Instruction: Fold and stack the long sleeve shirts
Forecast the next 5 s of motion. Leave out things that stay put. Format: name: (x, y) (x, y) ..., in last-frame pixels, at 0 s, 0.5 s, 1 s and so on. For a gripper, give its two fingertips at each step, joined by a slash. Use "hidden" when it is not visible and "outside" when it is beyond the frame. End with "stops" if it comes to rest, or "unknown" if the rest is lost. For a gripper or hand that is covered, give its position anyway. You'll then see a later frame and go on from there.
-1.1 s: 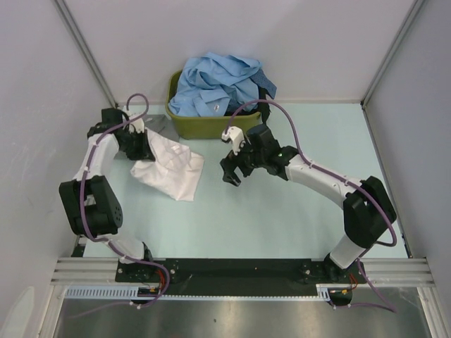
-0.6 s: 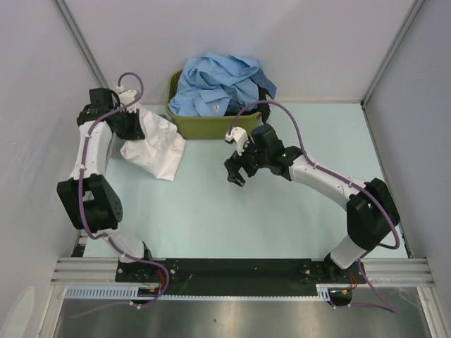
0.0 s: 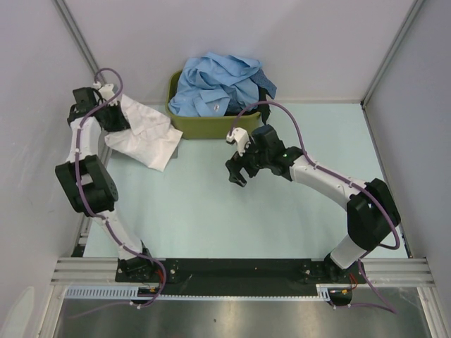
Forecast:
white folded shirt: (143, 134) (137, 130) (135, 131) (132, 136) stops
robot's left gripper: (130, 126)/(130, 126) (119, 125)/(119, 125) (114, 129)/(121, 125) (85, 114)/(108, 109) (128, 121)/(149, 127) (154, 131)/(168, 134) (158, 142)/(167, 146) (158, 137)/(167, 140) (159, 134)/(168, 138) (159, 141)/(168, 146) (159, 145)/(167, 150)
robot's right gripper: (230, 179)/(243, 162) (232, 181)/(244, 163) (232, 181)/(244, 163) (238, 172)/(251, 156) (255, 152)/(271, 142) (261, 153)/(278, 145) (263, 159)/(280, 151) (264, 162)/(281, 153) (265, 162)/(282, 154) stops

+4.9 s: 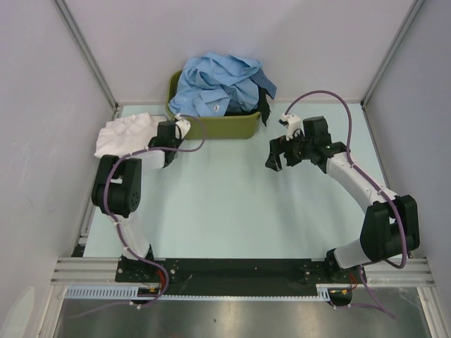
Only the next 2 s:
robot's left gripper: (159, 143)/(168, 148) (161, 147)/(165, 149) (164, 138)/(164, 138) (169, 137)/(169, 137) (164, 134)/(181, 146)

